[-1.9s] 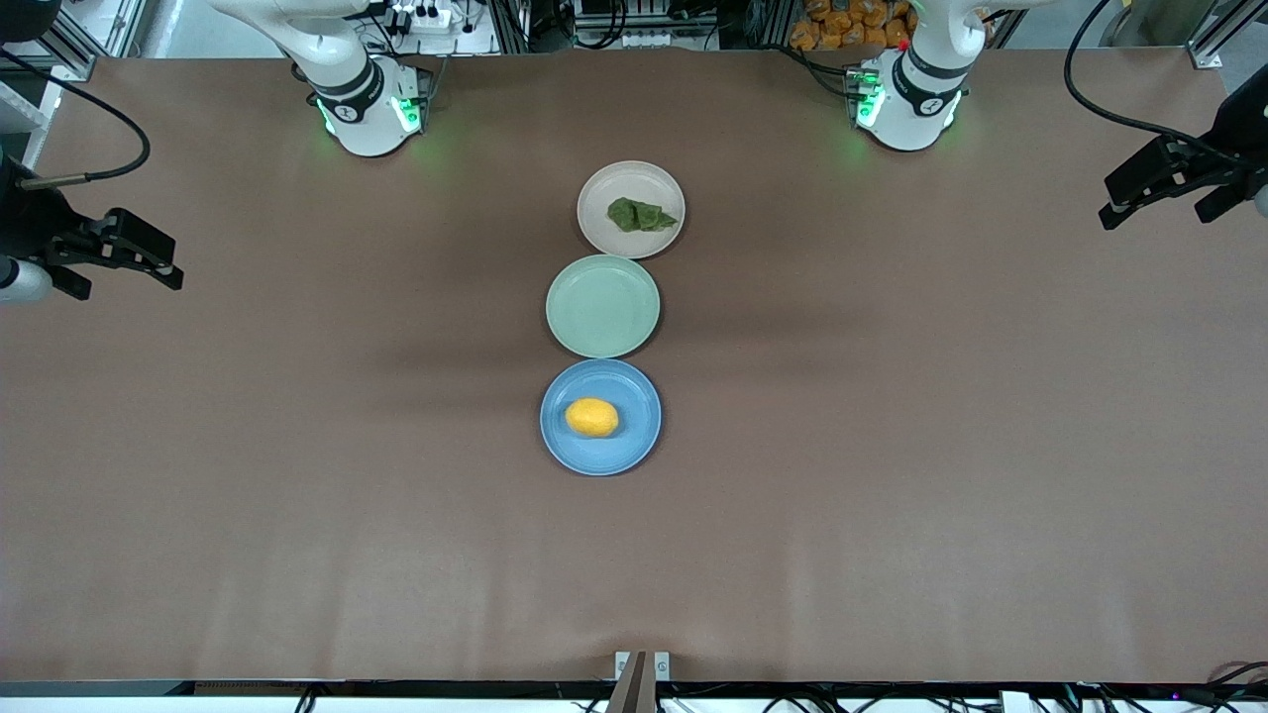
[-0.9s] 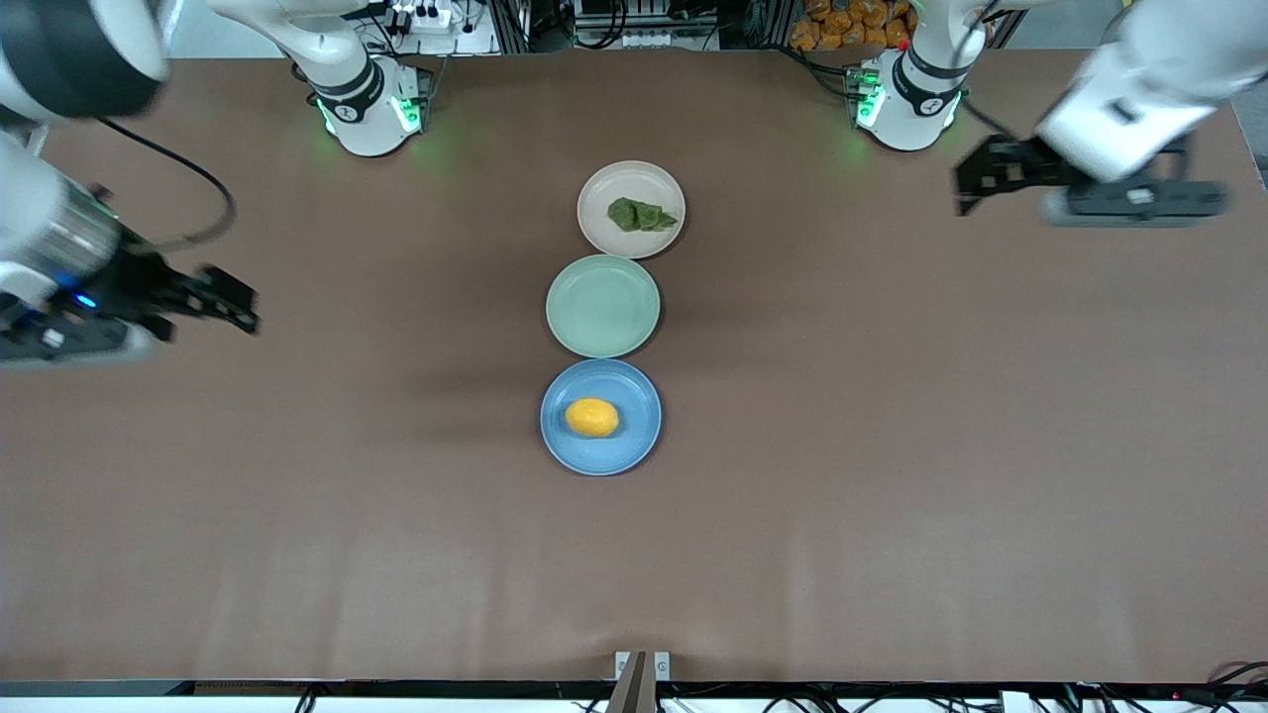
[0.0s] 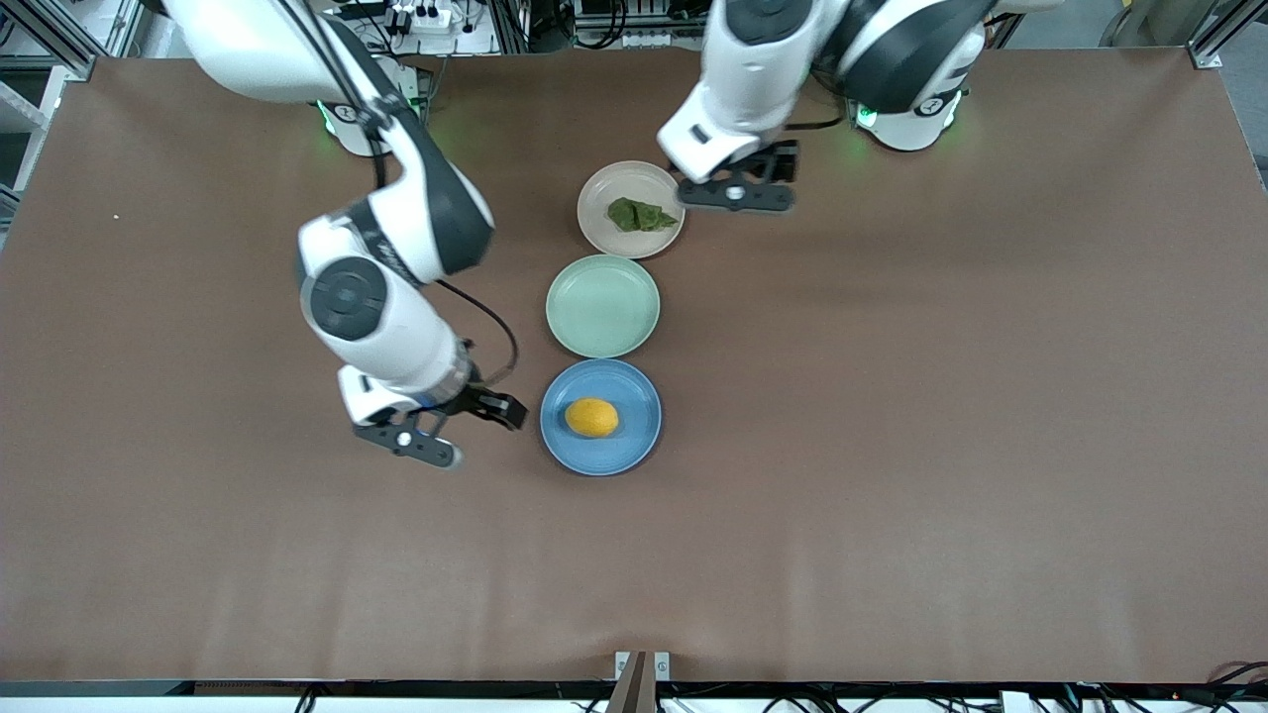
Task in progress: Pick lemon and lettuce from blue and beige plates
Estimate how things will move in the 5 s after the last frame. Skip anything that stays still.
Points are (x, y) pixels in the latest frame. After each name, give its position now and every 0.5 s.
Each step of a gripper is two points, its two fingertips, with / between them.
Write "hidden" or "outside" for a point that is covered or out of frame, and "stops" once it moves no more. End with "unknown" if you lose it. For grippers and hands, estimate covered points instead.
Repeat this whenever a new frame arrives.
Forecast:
yellow lemon: (592, 418) (592, 418) (592, 418) (592, 418) (592, 418) (592, 418) (592, 418) (584, 415) (538, 406) (446, 403) (334, 400)
green lettuce leaf: (640, 216) (640, 216) hidden hidden hidden hidden hidden hidden (697, 212) (817, 270) (921, 325)
robot's left gripper: (695, 179)/(762, 184) (637, 175)/(693, 176) (614, 172)/(665, 169) (615, 203)/(661, 191) (609, 223)/(654, 210) (621, 221)/(639, 215) (632, 218)/(633, 218) (641, 202)/(642, 202) (693, 207)/(694, 206) (832, 297)/(833, 297) (928, 353)/(929, 353)
robot's right gripper: (452, 402)/(510, 421) (503, 415)/(548, 449) (545, 414)/(581, 454) (568, 402)/(602, 441) (573, 391)/(604, 434) (574, 393)/(603, 435) (577, 401)/(600, 435) (573, 398)/(597, 432) (519, 391)/(550, 424) (418, 395)/(459, 419) (304, 399)/(350, 409)

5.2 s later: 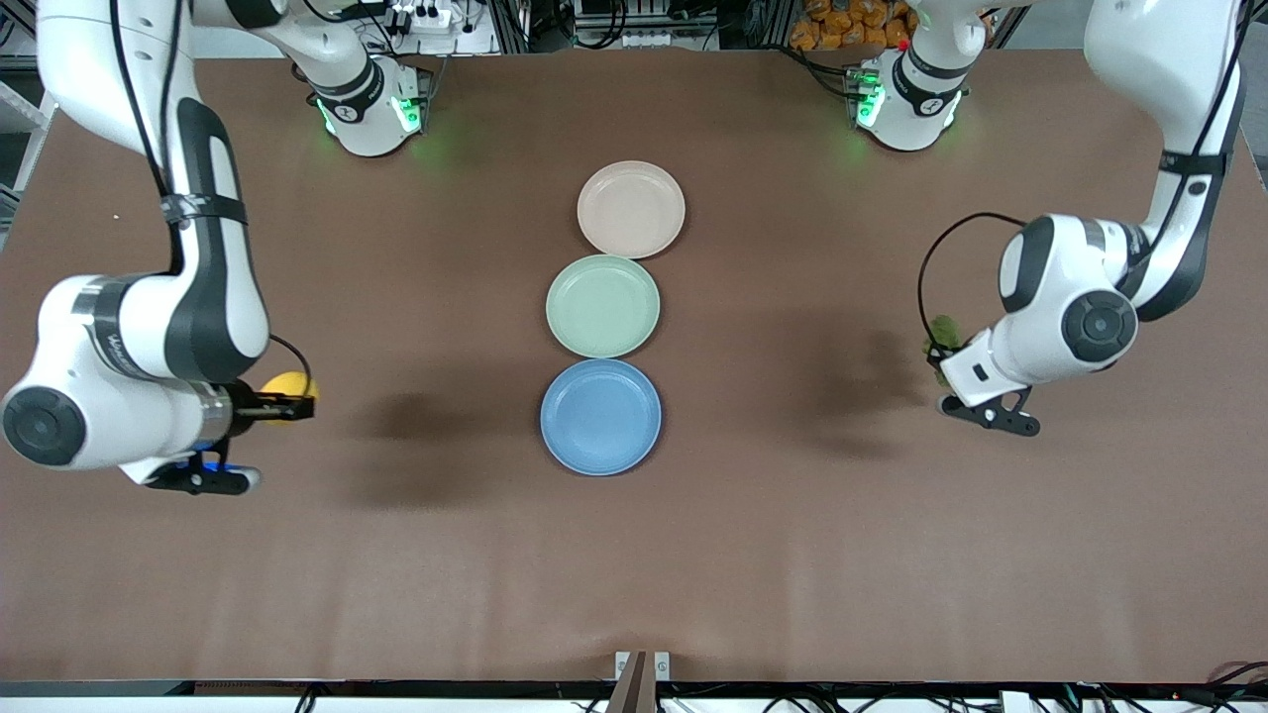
yellow lemon: (287, 396) (264, 385) (273, 380) (285, 381) (300, 383) stops
green lettuce leaf: (949, 349) (936, 378) (919, 400) stops
robot's left gripper: (947, 373)/(948, 374) (934, 395)/(939, 396) (918, 419)/(947, 426) (964, 361)/(1038, 378) (1039, 268)/(1130, 281) (1061, 241)/(1151, 249) (1064, 235)/(1153, 243) (1066, 227)/(1154, 235) (1060, 228)/(1148, 236) (1048, 229)/(1136, 235) (1044, 228)/(1131, 235)
robot's right gripper: (262, 398)/(310, 402) (239, 389)/(284, 384) (252, 379)/(295, 373) (258, 380)/(303, 373) (239, 386)/(294, 377) (166, 397)/(231, 386) (73, 360)/(154, 347) (73, 328)/(159, 314) (64, 306)/(150, 297) (74, 312)/(159, 306) (77, 310)/(162, 305)

